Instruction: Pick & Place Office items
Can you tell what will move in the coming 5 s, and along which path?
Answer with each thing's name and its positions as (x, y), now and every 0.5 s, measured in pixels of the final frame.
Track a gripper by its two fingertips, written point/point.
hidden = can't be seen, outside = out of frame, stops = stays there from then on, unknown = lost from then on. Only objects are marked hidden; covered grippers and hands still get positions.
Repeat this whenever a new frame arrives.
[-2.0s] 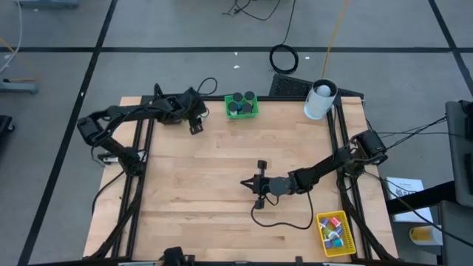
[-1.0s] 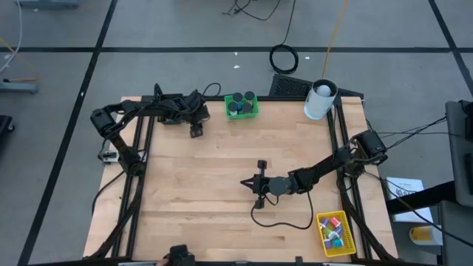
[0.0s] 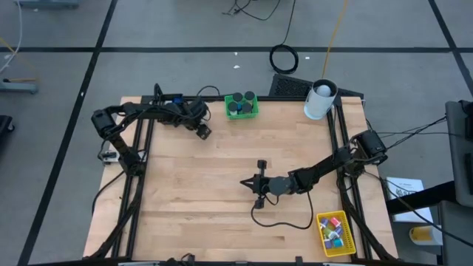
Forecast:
green thread spool: hidden hidden hidden hidden hidden hidden (219, 143) (224, 150) (231, 160) stops
robot's left gripper: (196, 125)/(203, 131) (199, 115)/(211, 120) (200, 116)/(212, 119) (203, 118)/(210, 121) (203, 119)/(210, 122) (203, 119)/(208, 121) (210, 129)/(214, 133) (229, 151)/(231, 157) (232, 157)/(234, 163) stops
robot's right gripper: (240, 182)/(240, 181) (240, 182)/(240, 181) (240, 182)/(240, 182) (240, 182)/(240, 182) (240, 182)/(240, 182) (240, 182)/(241, 182) (260, 166)/(260, 166) (258, 166)/(261, 161) (249, 168)/(254, 159) (236, 162)/(241, 153) (227, 163)/(231, 155)

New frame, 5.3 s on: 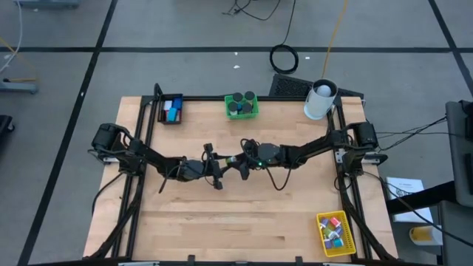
green thread spool: (231, 160) (231, 160) (242, 154) hidden hidden hidden hidden (331, 225) stops
robot's left gripper: (232, 157)/(234, 164) (231, 155)/(234, 164) (226, 151)/(229, 164) (227, 155)/(227, 155) (219, 141)/(219, 141) (219, 141)/(219, 141) (217, 139)/(217, 140) (215, 140)/(215, 141) (214, 140)/(214, 140) (204, 136)/(204, 136) (193, 134)/(193, 134)
robot's right gripper: (228, 163)/(231, 158) (229, 163)/(231, 159) (231, 161)/(233, 157) (277, 162)/(280, 157) (317, 208)/(321, 203) (331, 224)/(335, 219) (331, 228)/(337, 220) (330, 215)/(333, 209) (277, 176)/(277, 176) (281, 155)/(281, 155) (287, 149)/(287, 149)

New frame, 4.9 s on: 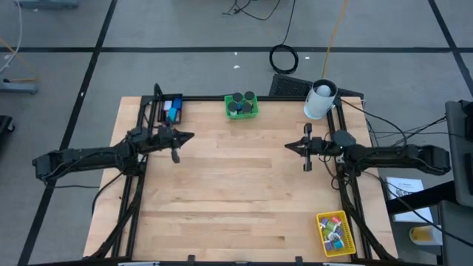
robot's left gripper: (195, 134)/(195, 134) (187, 133)/(187, 133) (182, 133)/(182, 133) stops
robot's right gripper: (286, 149)/(286, 149) (291, 147)/(291, 147) (297, 143)/(297, 143) (299, 135)/(299, 135) stops

